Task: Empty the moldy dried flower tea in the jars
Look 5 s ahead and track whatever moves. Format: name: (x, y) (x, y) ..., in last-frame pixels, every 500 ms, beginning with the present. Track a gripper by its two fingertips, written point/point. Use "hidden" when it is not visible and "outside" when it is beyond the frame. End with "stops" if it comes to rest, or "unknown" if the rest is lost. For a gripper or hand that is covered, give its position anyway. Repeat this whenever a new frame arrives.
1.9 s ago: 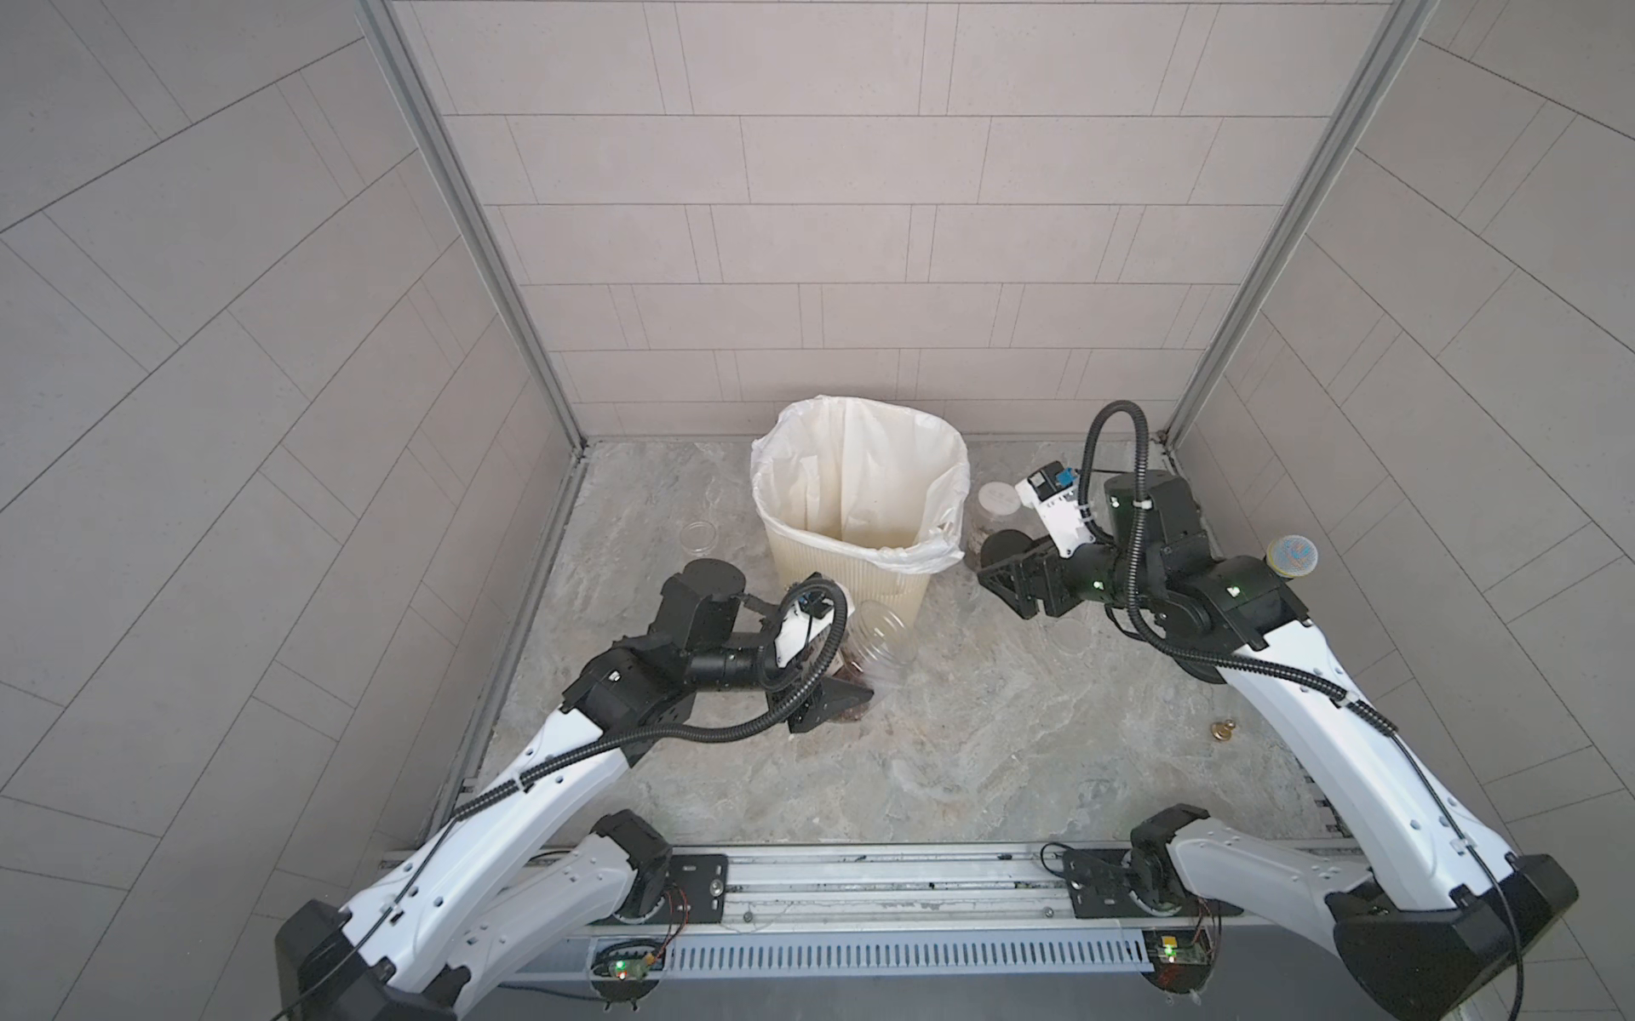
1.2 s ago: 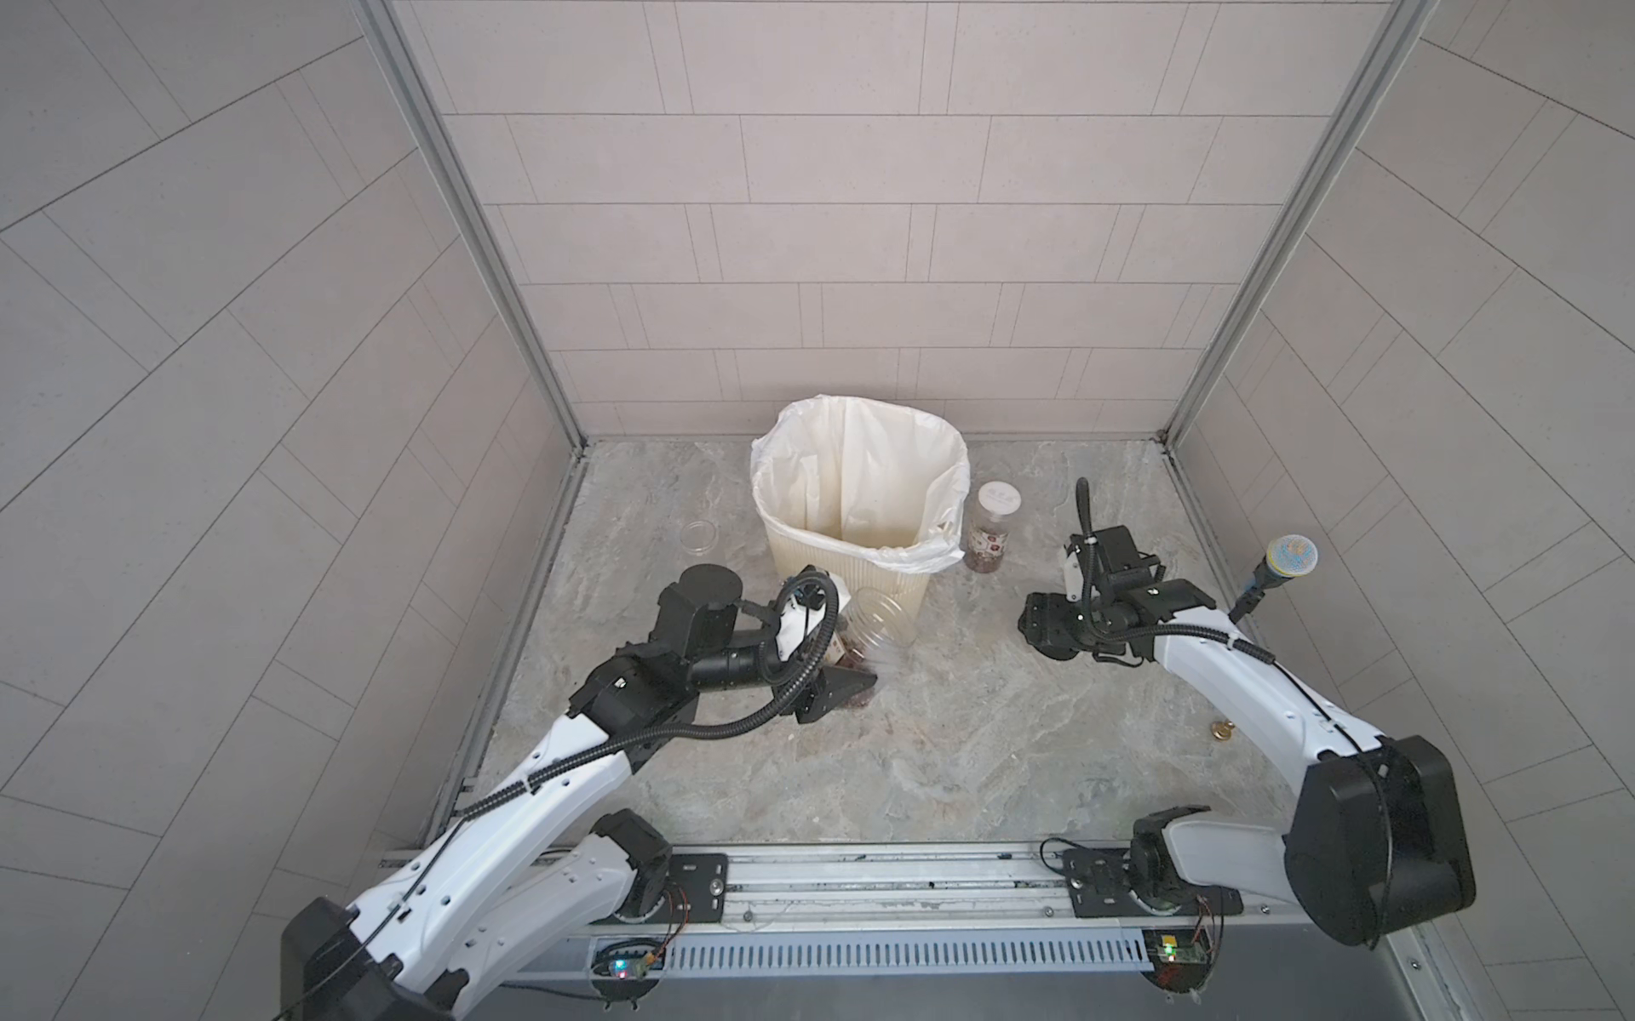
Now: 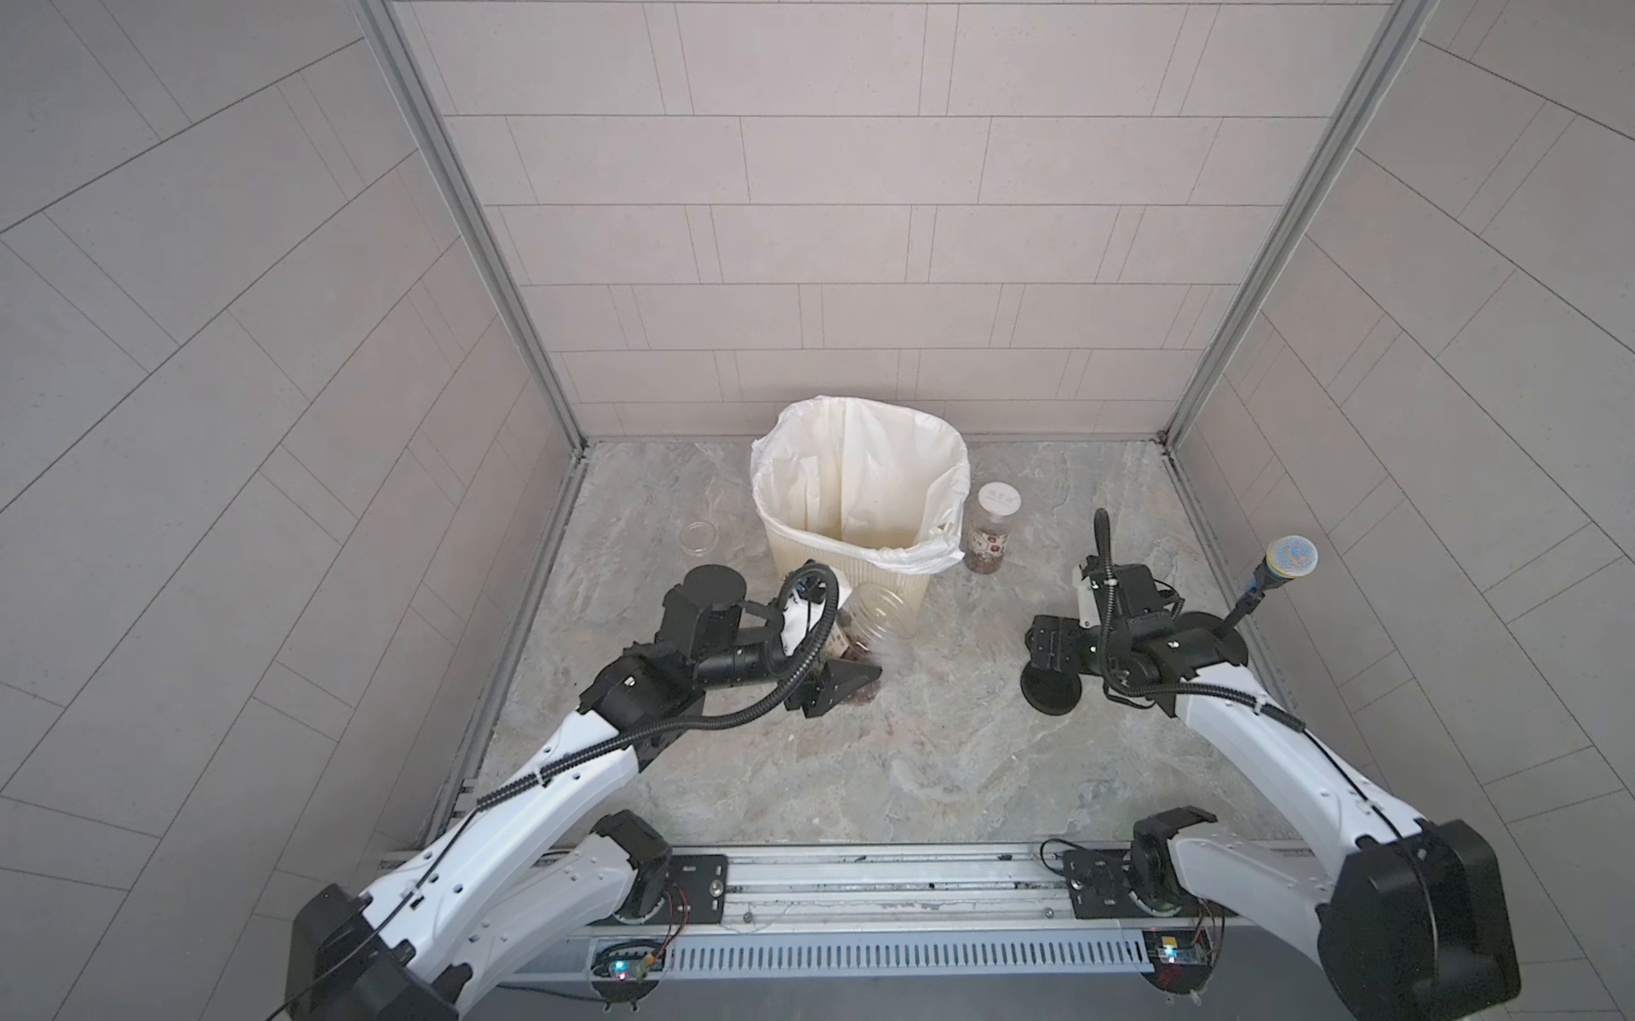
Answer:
large clear jar: (866, 638) (896, 640) (924, 604) (920, 515) (905, 458) (902, 443) stops
left gripper: (884, 669)/(851, 630) (914, 669)/(878, 630) (942, 630)/(906, 596) (940, 530)/(910, 516) (927, 467)/(903, 467) (921, 447)/(900, 451) (922, 443)/(902, 449) (922, 442)/(902, 447) (920, 440)/(900, 445) stops
right gripper: (1027, 651)/(1037, 620) (1012, 604)/(1050, 584) (1007, 533)/(1020, 514) (998, 453)/(1001, 441) (960, 434)/(970, 430) (922, 414)/(936, 417) (909, 396)/(924, 404) stops

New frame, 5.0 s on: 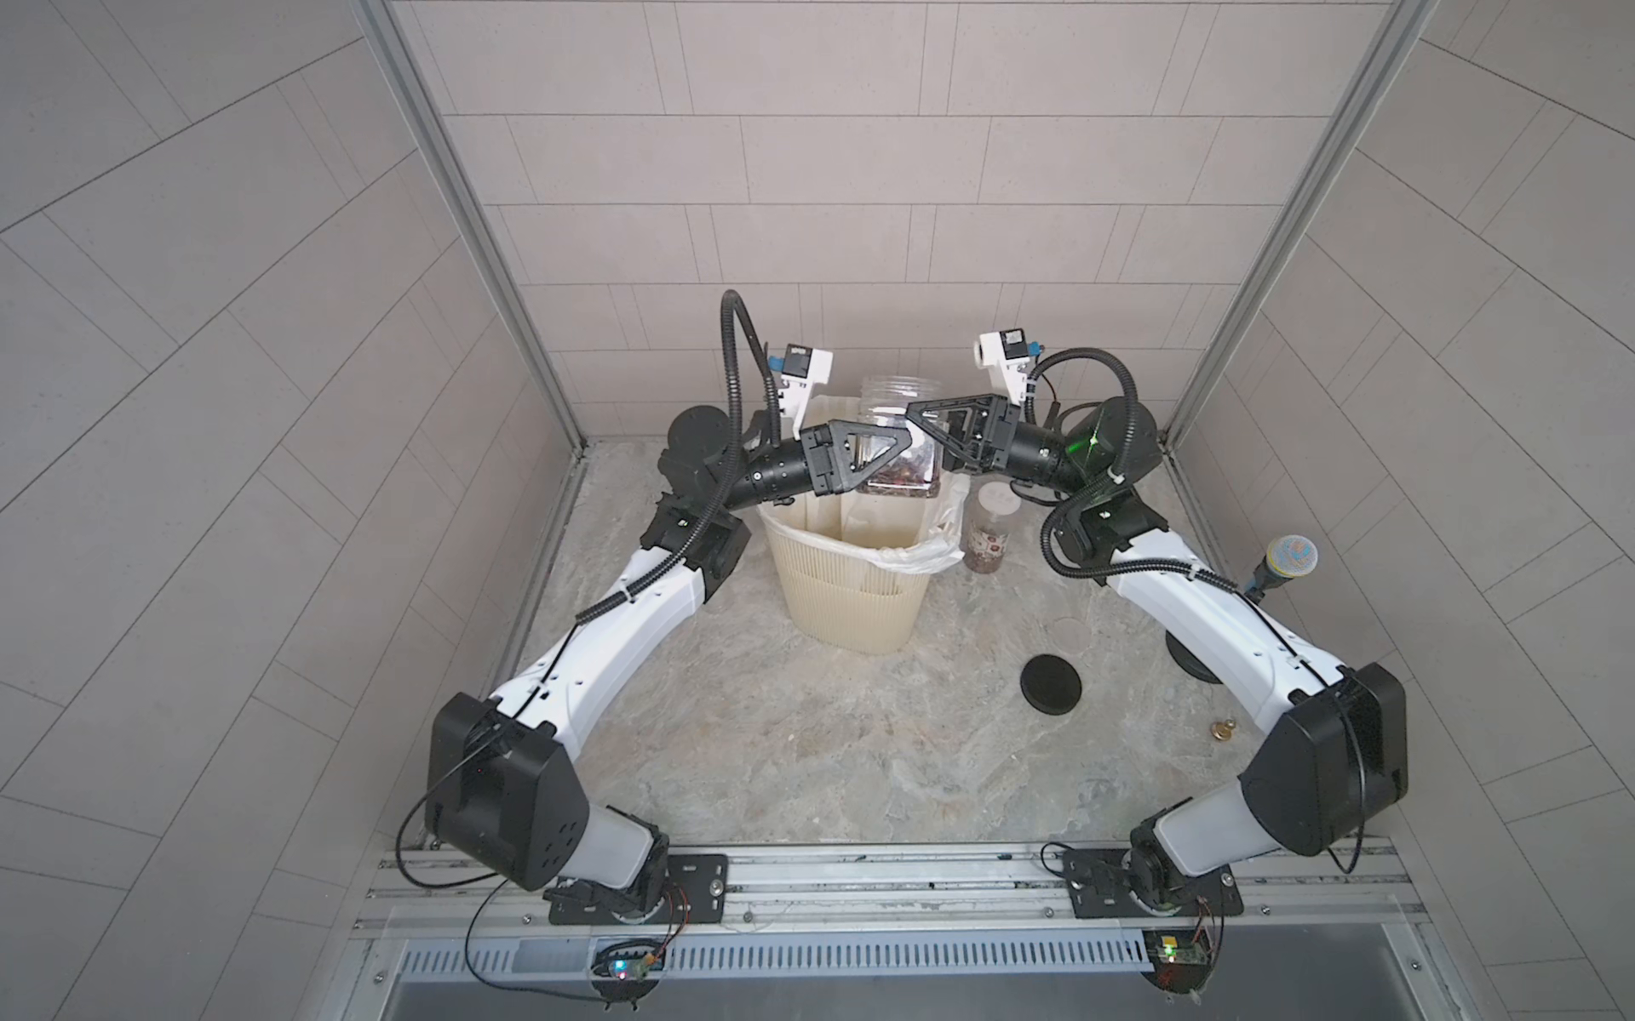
large clear jar: (902, 439) (903, 441) (913, 446) (924, 449) (933, 449) (922, 463) (921, 470) (909, 475) (902, 479) (904, 473) (900, 460)
left gripper: (910, 434)/(892, 442) (899, 431)/(880, 437) (869, 416)/(852, 425) (849, 404)/(834, 414) (851, 399)/(836, 409) (858, 407)/(843, 416) (891, 451)/(874, 448) (886, 460)/(874, 455) (886, 463)/(873, 459) (879, 455)/(867, 455) (876, 447)/(864, 450)
right gripper: (904, 408)/(920, 414) (905, 411)/(920, 418) (906, 419)/(921, 423) (907, 429)/(927, 428) (905, 449)/(939, 437) (892, 483)/(935, 457) (893, 490)/(931, 457) (886, 504)/(919, 454) (884, 508)/(912, 450) (884, 506)/(914, 437) (893, 510)/(919, 420)

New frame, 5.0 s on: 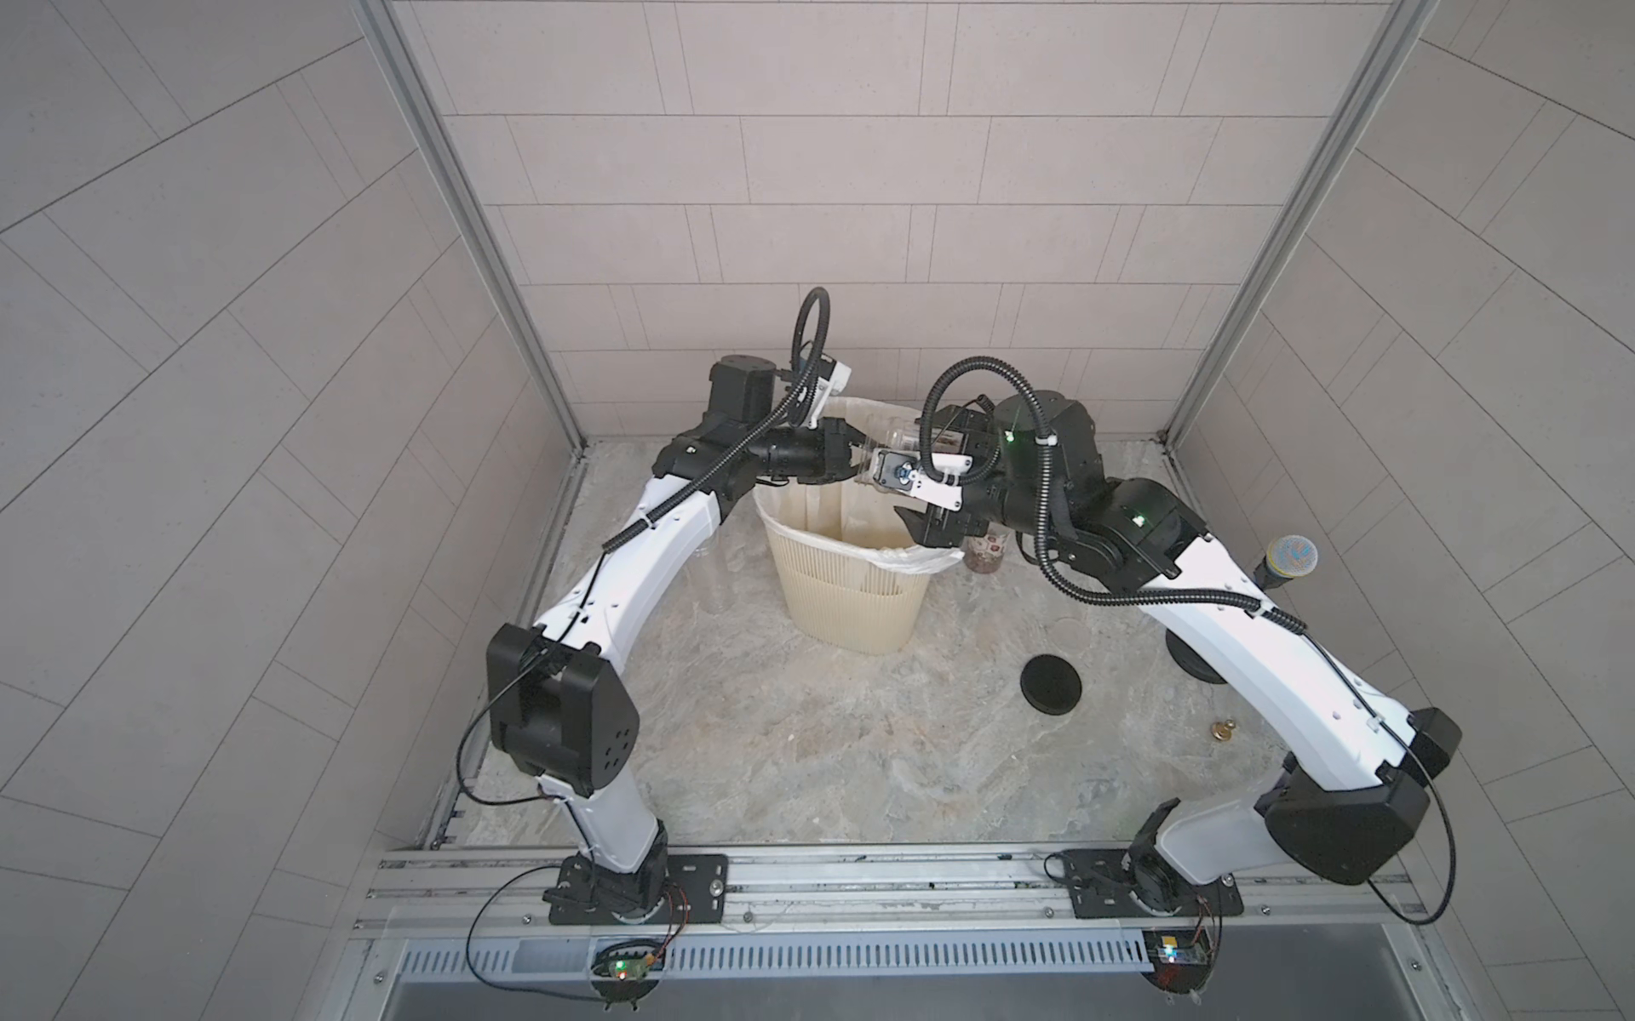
large clear jar: (899, 459) (876, 426) (876, 426) (876, 421) (886, 409) (884, 416) (872, 414) (877, 416) (882, 416) stops
left gripper: (876, 447)/(863, 449) (851, 434)/(838, 429) (853, 434)/(838, 429) (843, 434)/(841, 421) (853, 420)/(850, 407) (854, 433)/(851, 417) (846, 441)/(839, 421) (850, 447)/(840, 427) (853, 448)/(843, 428) stops
right gripper: (894, 510)/(920, 419) (930, 533)/(953, 444) (938, 521)/(978, 439) (925, 465)/(973, 447) (918, 419)/(949, 435) (909, 399)/(926, 455) (895, 391)/(908, 447) (893, 388)/(908, 449) stops

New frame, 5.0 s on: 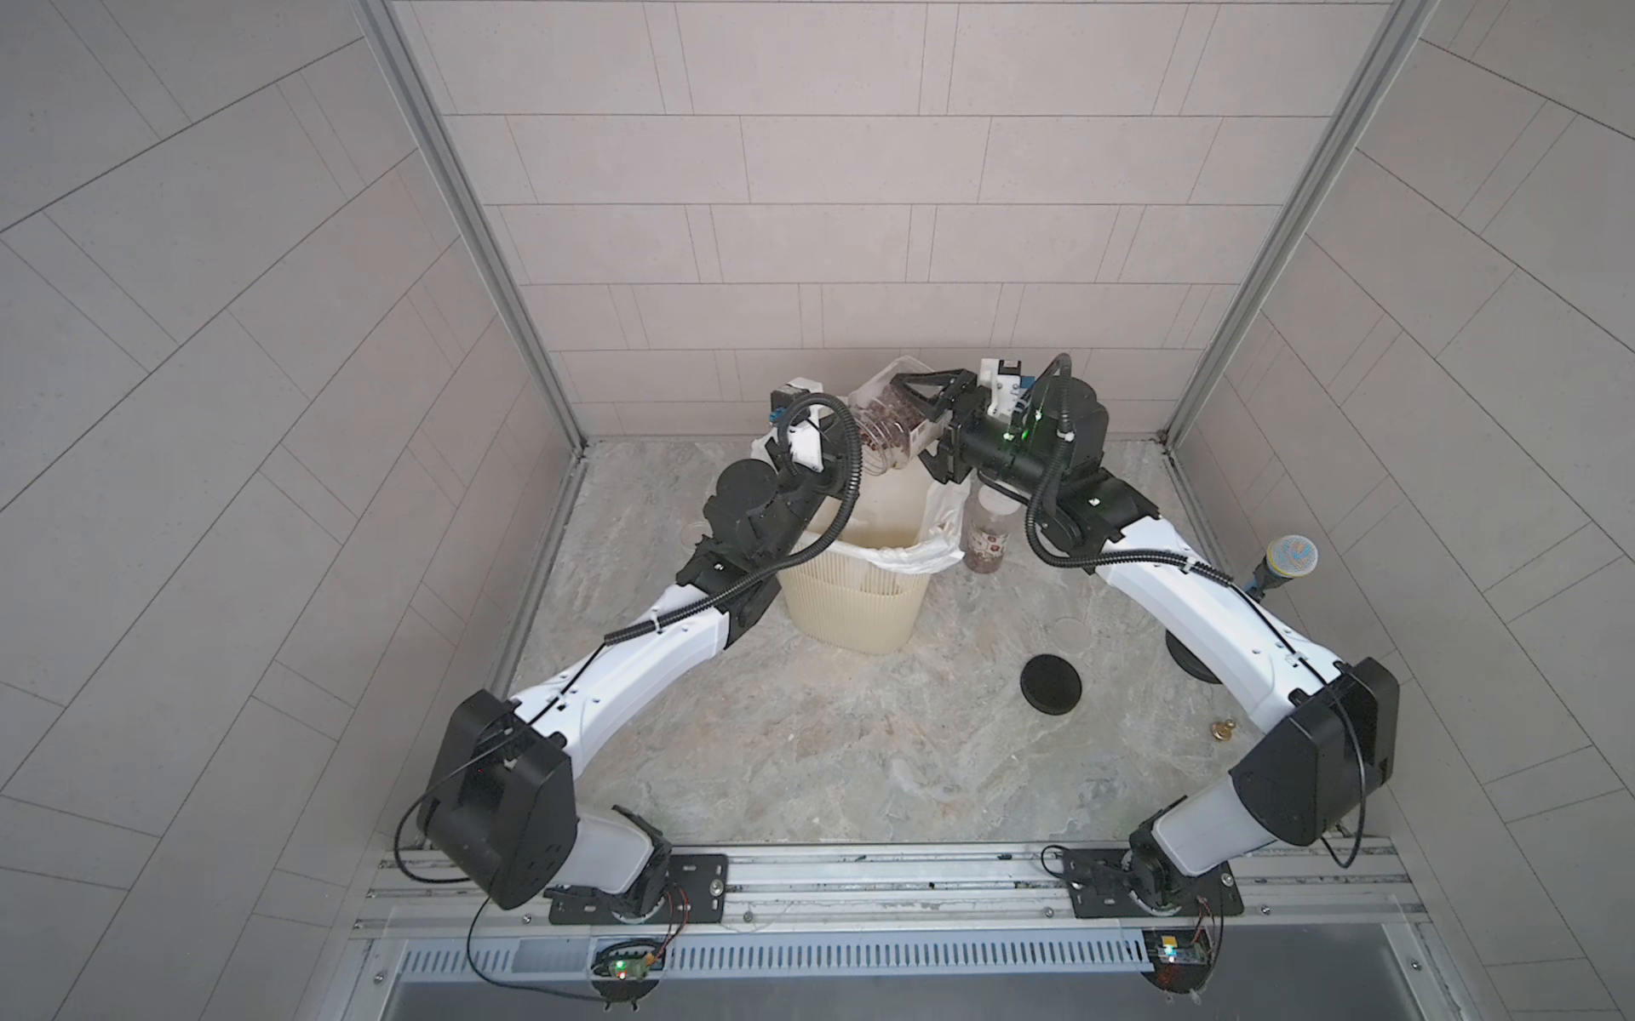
left gripper: (863, 452)/(848, 429) (879, 436)/(838, 426) (829, 426)/(796, 432) (810, 433)/(787, 436) (799, 431)/(779, 437) (795, 432)/(777, 439) (796, 436)/(777, 442) stops
right gripper: (892, 378)/(920, 452) (902, 378)/(932, 447) (896, 393)/(936, 435) (871, 416)/(918, 422) (859, 426)/(908, 427) (851, 436)/(903, 431) (854, 449)/(912, 430) (866, 438)/(925, 422) (864, 429)/(919, 424) (873, 401)/(916, 421) (887, 382)/(923, 420)

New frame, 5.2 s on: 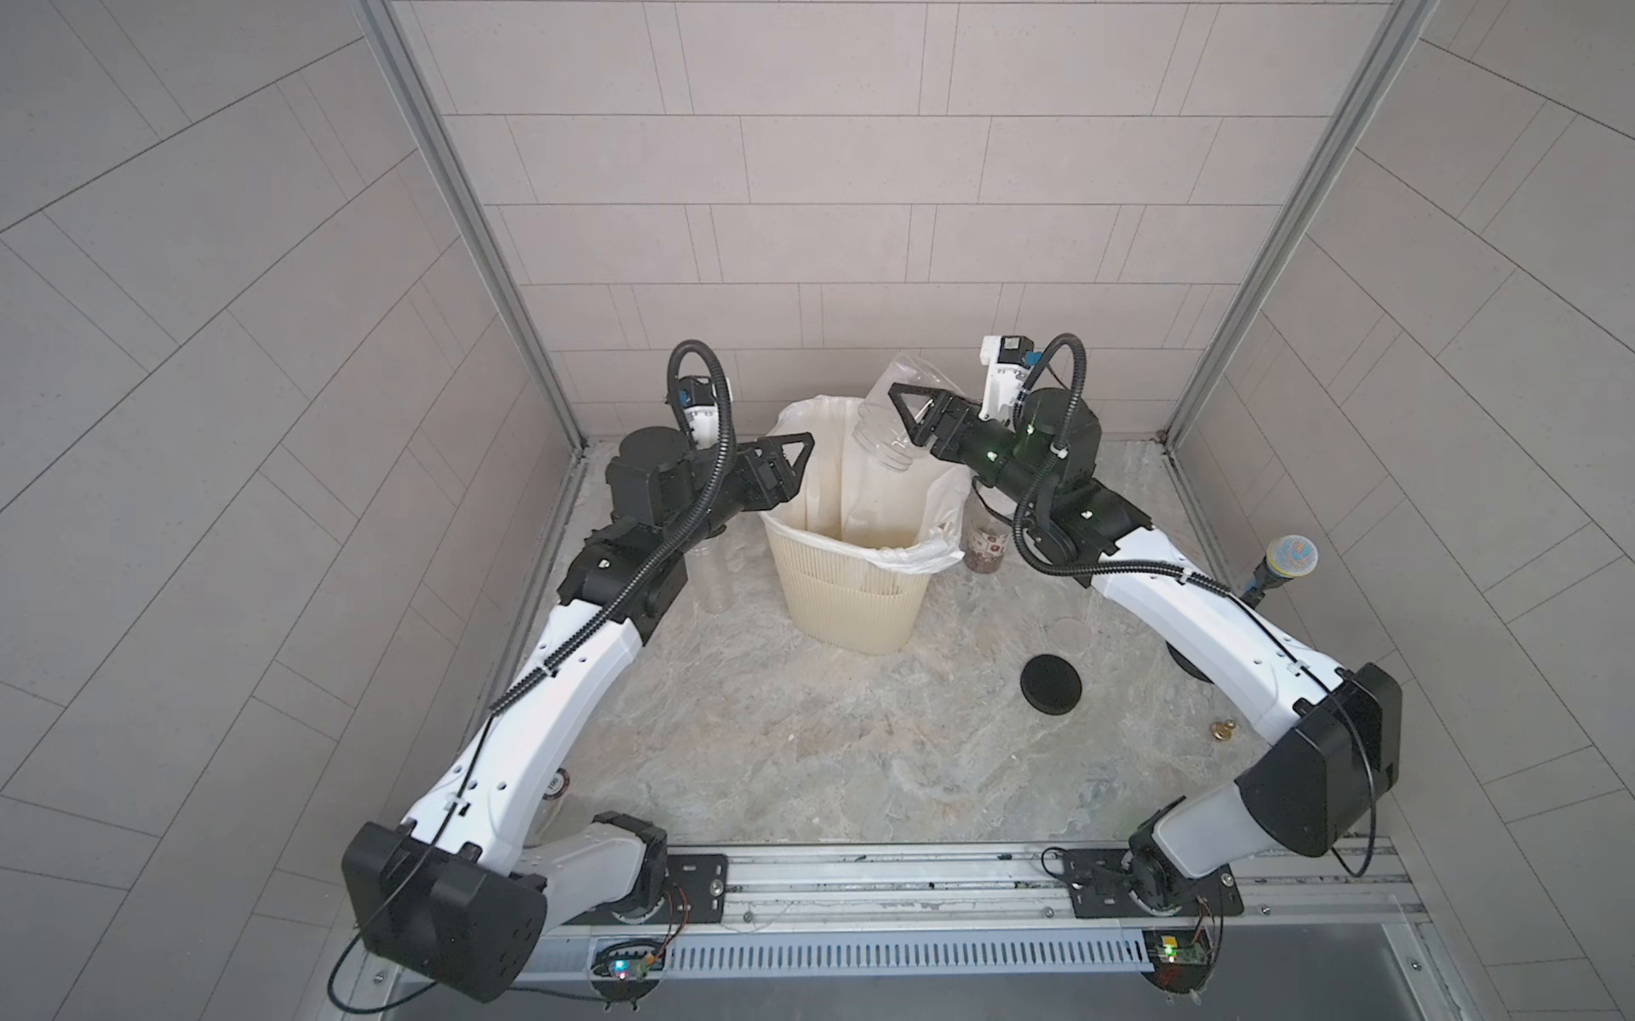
large clear jar: (904, 414) (903, 404) (898, 396) (892, 393) (888, 393) (882, 387) (824, 364) (690, 384) (586, 468) (617, 531) (620, 540)
left gripper: (815, 434)/(792, 442) (867, 437)/(834, 443) (898, 434)/(861, 438) (901, 423)/(866, 428) (900, 416)/(870, 423) (892, 410)/(867, 416) (831, 388)/(807, 397) (712, 403)/(685, 406) (622, 473)/(595, 463) (645, 523)/(621, 507) (642, 523)/(623, 506)
right gripper: (889, 385)/(925, 424) (899, 372)/(928, 422) (906, 360)/(929, 420) (907, 354)/(927, 420) (906, 352)/(926, 424) (913, 349)/(927, 411) (939, 347)/(947, 394) (964, 365)/(975, 407) (972, 397)/(987, 431) (969, 426)/(984, 454) (971, 435)/(986, 463)

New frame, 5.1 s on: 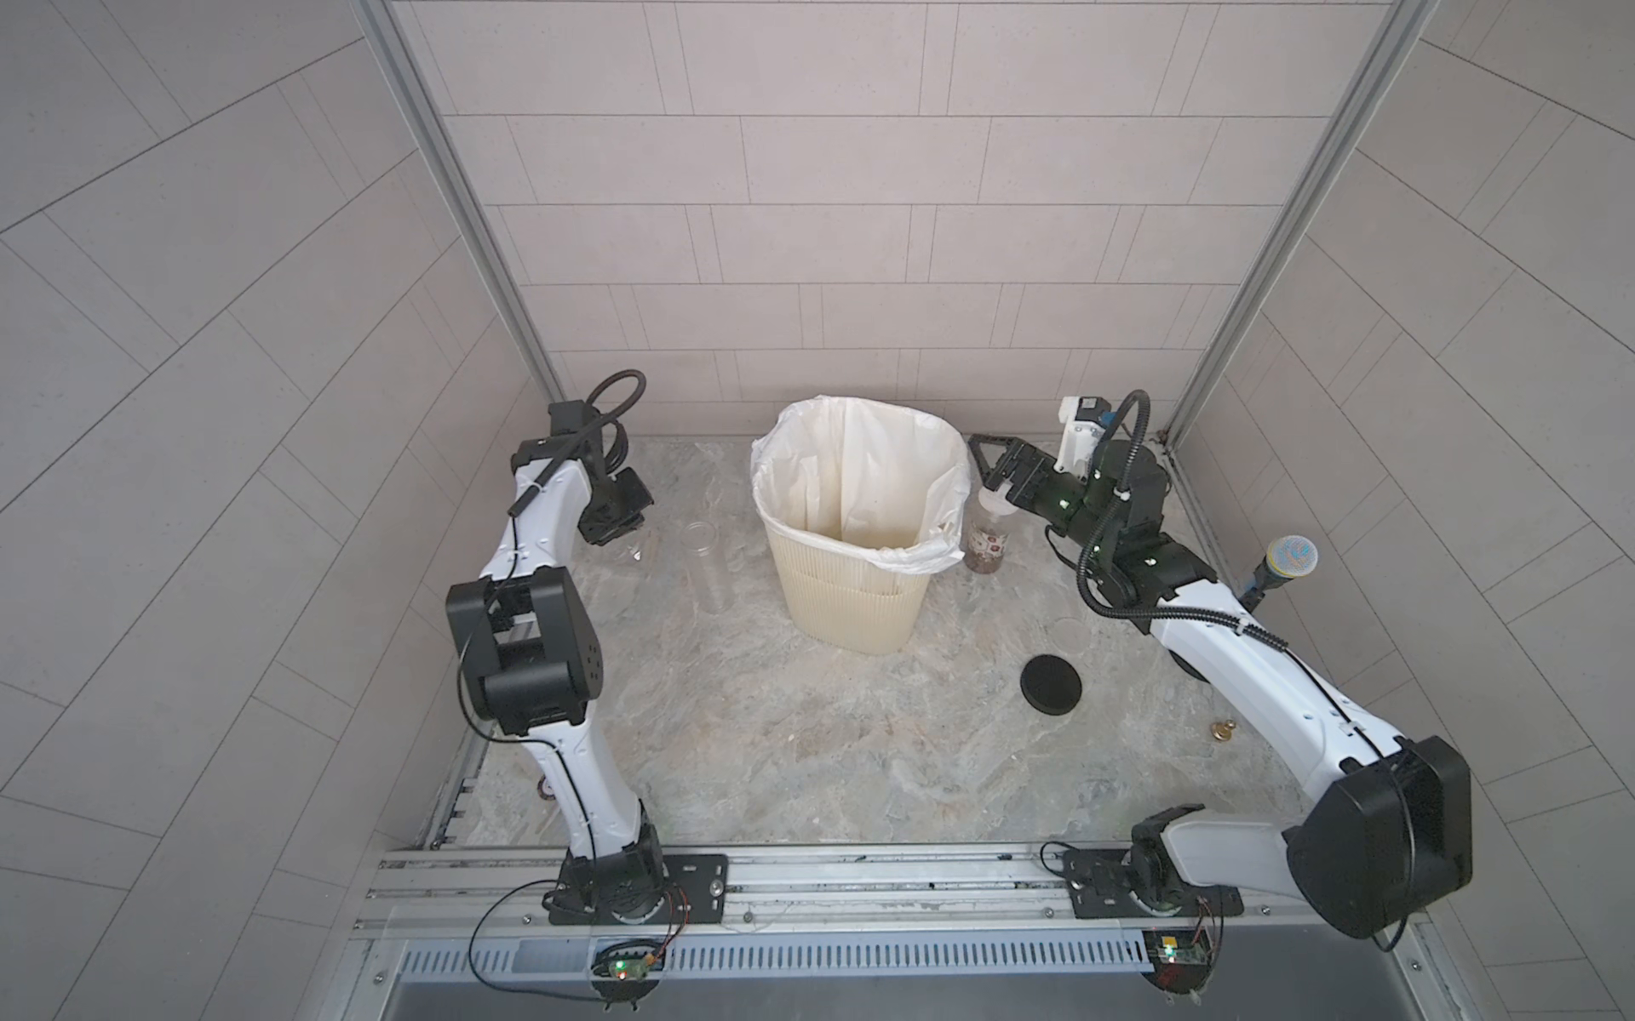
small tea jar with white lid: (991, 526) (991, 526) (991, 526) (991, 526) (991, 526) (991, 526) (992, 528) (995, 538) (1003, 555) (991, 616) (948, 661)
left gripper: (641, 523)/(623, 505) (647, 518)/(627, 507) (650, 508)/(624, 505) (660, 483)/(635, 476) (683, 511)/(663, 483) (690, 525)/(669, 497) (696, 536)/(675, 508) (700, 536)/(680, 508) (725, 539)/(703, 516) (793, 582)/(769, 575) (858, 666)/(830, 648)
right gripper: (971, 436)/(986, 465) (978, 434)/(994, 465) (981, 435)/(996, 466) (996, 452)/(1009, 472) (1000, 497)/(1013, 480) (983, 506)/(992, 480) (971, 514)/(978, 481) (982, 518)/(991, 488) (1001, 526)/(1016, 504) (1002, 579)/(1023, 564) (973, 620)/(996, 615)

